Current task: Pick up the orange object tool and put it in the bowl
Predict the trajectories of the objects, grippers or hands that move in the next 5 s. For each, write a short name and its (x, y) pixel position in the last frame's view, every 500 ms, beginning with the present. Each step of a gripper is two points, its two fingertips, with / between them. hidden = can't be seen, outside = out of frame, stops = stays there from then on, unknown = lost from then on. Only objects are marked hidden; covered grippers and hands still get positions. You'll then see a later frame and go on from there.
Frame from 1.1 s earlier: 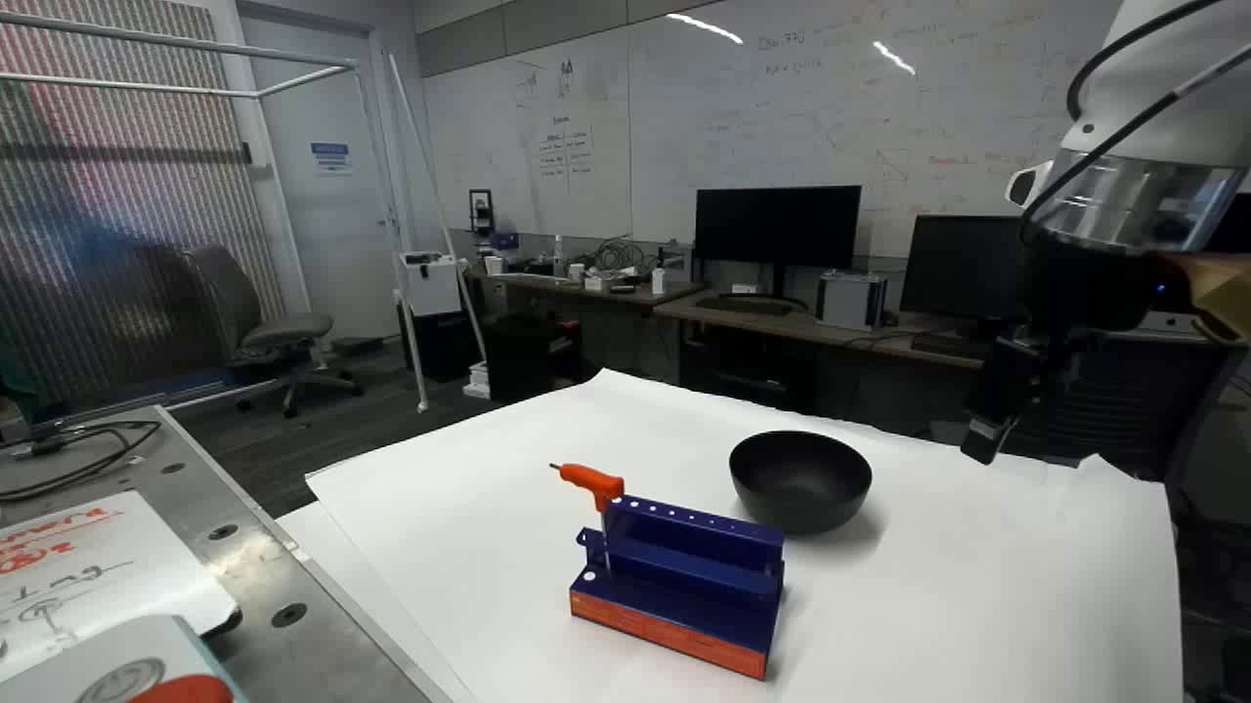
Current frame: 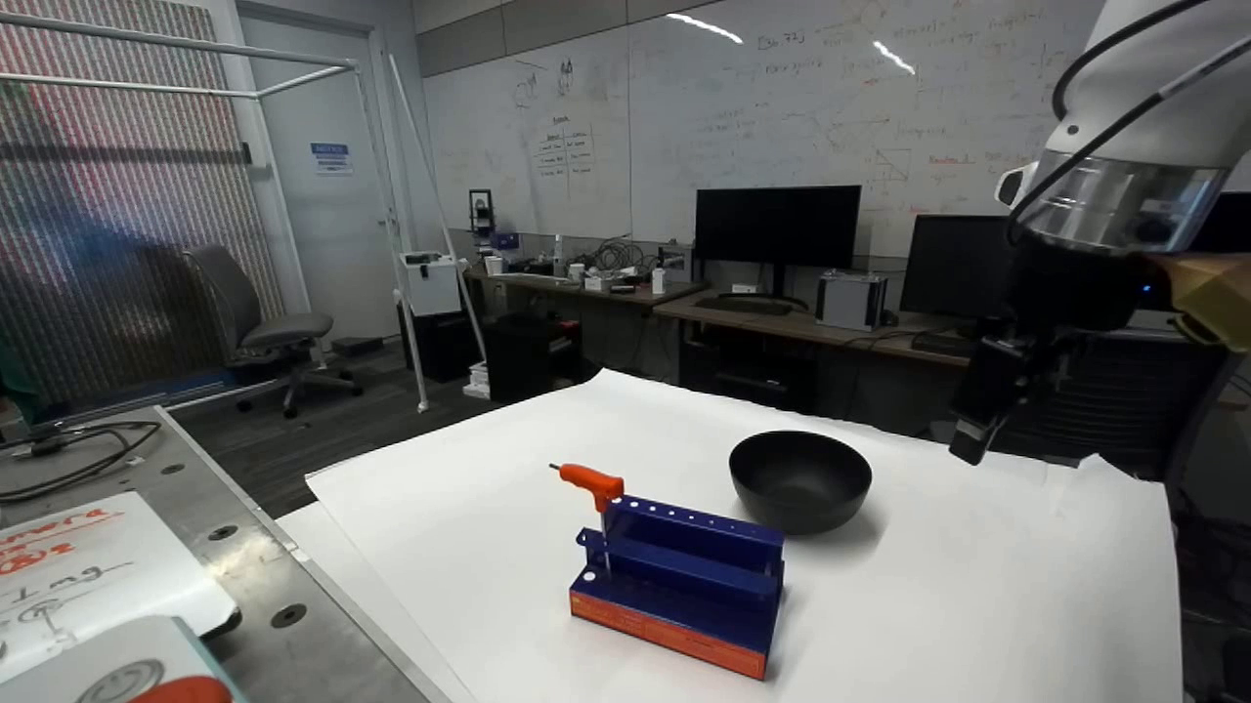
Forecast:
orange T-handle hex key: (594, 496) (594, 496) (594, 496) (594, 496) (594, 496) (602, 495) (610, 479) (645, 406) (729, 348) (770, 414) (779, 455)
gripper: (1015, 424)/(964, 458) (891, 414)/(830, 446) (736, 460)/(672, 499) (647, 490)/(577, 537) (627, 448)/(565, 496) (618, 469)/(591, 495) (615, 475)/(602, 489) (634, 373)/(621, 386) (747, 317)/(733, 330) (770, 404)/(757, 417) (776, 450)/(764, 461)

